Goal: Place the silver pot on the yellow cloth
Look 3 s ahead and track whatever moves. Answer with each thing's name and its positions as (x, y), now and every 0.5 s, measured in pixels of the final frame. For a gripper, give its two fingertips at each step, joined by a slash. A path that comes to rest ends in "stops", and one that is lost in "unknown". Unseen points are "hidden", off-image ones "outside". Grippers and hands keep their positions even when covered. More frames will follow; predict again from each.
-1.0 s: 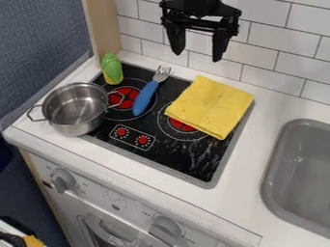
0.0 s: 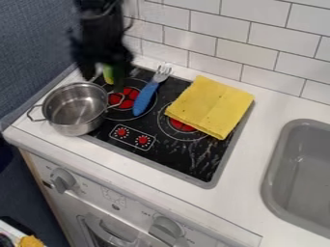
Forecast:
silver pot: (76, 109) (76, 109) (75, 109) (87, 104) (153, 71) (196, 75) (197, 91)
black robot gripper: (88, 80)/(120, 88) (77, 110)/(105, 123) (86, 120)/(104, 133) (104, 108)/(111, 114) (169, 72)/(175, 77) (210, 79)/(216, 86) (209, 94)/(218, 102)

